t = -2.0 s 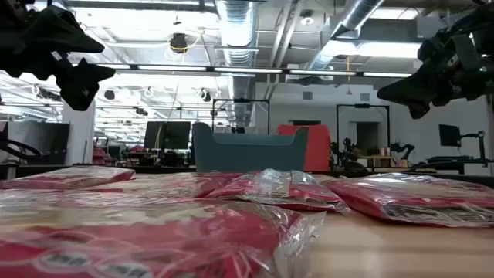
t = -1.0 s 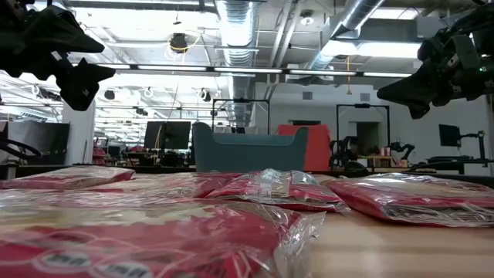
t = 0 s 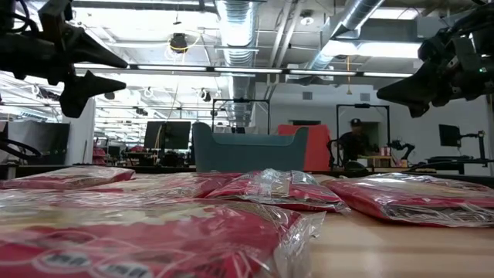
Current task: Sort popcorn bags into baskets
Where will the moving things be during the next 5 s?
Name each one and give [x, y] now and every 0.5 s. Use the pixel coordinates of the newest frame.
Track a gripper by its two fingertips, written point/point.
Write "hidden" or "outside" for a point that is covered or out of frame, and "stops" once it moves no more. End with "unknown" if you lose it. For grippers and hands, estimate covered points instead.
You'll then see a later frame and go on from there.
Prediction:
red popcorn bag: [69, 178] [69, 178] [72, 179] [75, 180] [80, 179] [106, 170] [181, 118] [219, 80] [225, 93] [239, 126] [245, 144]
robot's left gripper: [127, 81]/[126, 64] [100, 88]/[102, 71] [60, 146]/[79, 140] [66, 171]/[99, 166] [72, 193]/[95, 189] [101, 183]/[101, 183] [176, 115]/[176, 115] [199, 70]/[199, 70] [223, 84]/[223, 84] [247, 113]/[247, 113] [254, 132]/[254, 133]

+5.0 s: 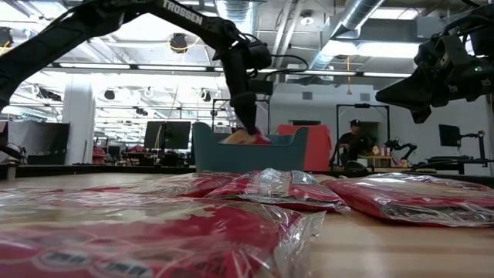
red popcorn bag: [202, 183] [202, 183] [202, 183] [202, 183] [204, 184] [220, 180] [215, 174] [227, 120] [236, 103] [241, 135] [243, 147]
red popcorn bag: [409, 183] [409, 183] [409, 183] [409, 183] [409, 183] [417, 183] [426, 184] stops
red popcorn bag: [147, 241] [147, 241] [147, 241] [147, 241] [147, 241] [147, 241] [162, 240] stops
red popcorn bag: [143, 190] [143, 190] [143, 190] [143, 190] [143, 190] [139, 191] [130, 189] stops
robot's left gripper: [254, 132]/[254, 133] [257, 118]/[256, 121] [205, 52]/[214, 45] [177, 148]/[202, 139] [185, 190]/[215, 180] [193, 200]/[195, 199] [200, 165]/[200, 165] [222, 87]/[222, 87] [227, 92]/[227, 92] [234, 136]/[234, 136] [235, 136]/[237, 137]
robot's right gripper: [378, 96]/[377, 99] [377, 93]/[376, 97] [377, 95]/[376, 101] [378, 97]/[376, 116] [377, 97]/[376, 117] [377, 97]/[376, 117] [377, 98]/[376, 117] [376, 98]/[376, 117] [376, 102]/[376, 121] [375, 106]/[376, 124] [376, 106]/[377, 124]

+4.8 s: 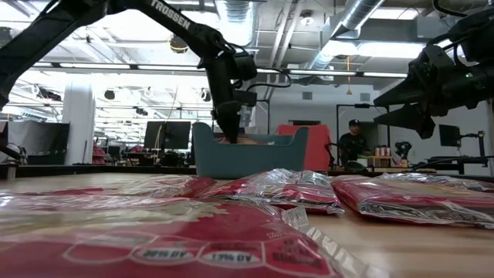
red popcorn bag: hidden hidden hidden hidden [166, 181] [142, 179] [118, 177] [94, 175] [119, 139] [144, 104] [195, 119]
red popcorn bag: [426, 184] [426, 184] [426, 184] [402, 183] [282, 178] [264, 178] [246, 179] [228, 179] stops
red popcorn bag: [276, 191] [276, 191] [276, 191] [271, 190] [247, 187] [223, 187] [198, 186] [174, 186] stops
red popcorn bag: [417, 202] [417, 202] [417, 202] [416, 203] [413, 208] [411, 208] stops
red popcorn bag: [164, 240] [164, 240] [164, 240] [165, 240] [166, 240] [171, 240] [176, 240] [181, 239] stops
red popcorn bag: [130, 189] [130, 189] [130, 189] [125, 189] [100, 189] [85, 188] [69, 188] [54, 187] stops
robot's left gripper: [234, 143]/[235, 143] [232, 115]/[238, 115] [235, 59]/[243, 47] [215, 9]/outside outside [148, 60]/[153, 51] [111, 156]/[111, 159] [94, 186]/[90, 189] [106, 177]/[106, 177] [153, 113]/[153, 113] [217, 95]/[217, 95]
robot's right gripper: [375, 106]/[376, 124] [381, 106]/[386, 114] [406, 154]/[406, 154] [464, 180]/[466, 180] [328, 186]/[330, 186] [270, 135]/[270, 136] [287, 94]/[290, 99] [296, 98]/[300, 103] [300, 77]/[302, 82] [323, 37]/[324, 40] [333, 36]/[335, 39]

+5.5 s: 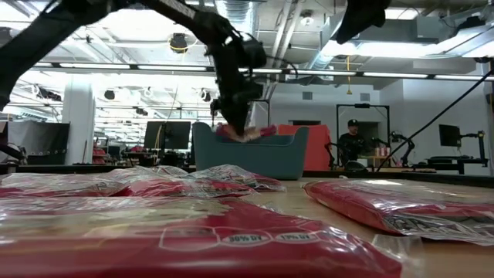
red popcorn bag: [228, 179] [228, 179] [228, 179] [228, 179] [228, 180] [231, 181] [238, 178] [242, 176] [245, 175] stops
robot's left gripper: [241, 135]/[241, 135] [237, 144]/[241, 146] [211, 74]/[216, 61] [206, 84]/[192, 80] [234, 145]/[211, 150] [234, 181]/[211, 186] [222, 186]/[221, 187] [222, 162]/[222, 162] [245, 115]/[245, 115] [244, 90]/[244, 90] [241, 142]/[235, 138]
robot's right gripper: [338, 41]/[339, 44] [340, 42]/[341, 45] [333, 54]/[335, 57] [329, 78]/[330, 80] [331, 75]/[332, 79] [338, 74]/[339, 78] [339, 75]/[340, 78] [342, 59]/[343, 64] [353, 46]/[354, 51] [356, 49]/[356, 54] [370, 52]/[370, 57]

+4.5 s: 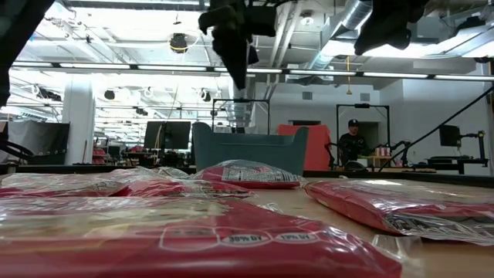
red popcorn bag: [247, 175] [247, 175] [248, 178] [247, 177] [241, 175] [241, 116] [237, 104] [242, 127] [243, 140] [242, 146] [242, 148]
robot's left gripper: [244, 90]/[244, 90] [241, 142]/[235, 138] [246, 164]/[241, 163] [232, 188]/[228, 188] [227, 183]/[227, 183] [234, 115]/[234, 115] [234, 96]/[234, 96] [232, 118]/[232, 118] [240, 128]/[239, 129] [236, 116]/[236, 116] [221, 42]/[218, 23]
robot's right gripper: [356, 49]/[356, 54] [370, 52]/[370, 57] [370, 52]/[370, 57] [369, 52]/[370, 57] [369, 53]/[369, 58] [369, 53]/[369, 58] [368, 53]/[369, 58] [367, 54]/[368, 58] [368, 55]/[368, 59] [370, 57]/[370, 61] [377, 83]/[374, 86]

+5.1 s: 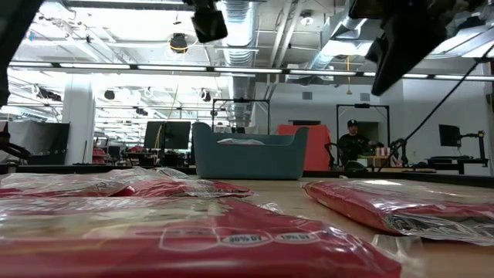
red popcorn bag: [174, 186] [174, 186] [174, 186] [174, 186] [176, 187] [175, 187] [173, 185] [204, 157] [231, 173] [227, 173] [225, 175]
red popcorn bag: [408, 208] [378, 204] [349, 199] [285, 186] [272, 184] [272, 184] [272, 184] [283, 185] stops
red popcorn bag: [54, 187] [54, 187] [54, 187] [54, 187] [54, 187] [47, 187] stops
robot's left gripper: [210, 33]/[204, 10] [163, 54]/[150, 28] [127, 100]/[117, 79] [174, 108]/[158, 97] [196, 178]/[164, 175] [165, 207]/[145, 205] [161, 190]/[161, 189] [204, 127]/[204, 127] [238, 81]/[238, 81] [247, 95]/[236, 88] [261, 165]/[237, 166]
robot's right gripper: [378, 92]/[375, 95] [409, 127]/[402, 133] [350, 197]/[347, 198] [278, 146]/[280, 149] [303, 104]/[305, 109] [322, 118]/[324, 122] [324, 116]/[325, 121] [338, 91]/[339, 97] [349, 79]/[350, 83] [375, 83]/[376, 88] [390, 84]/[390, 90]

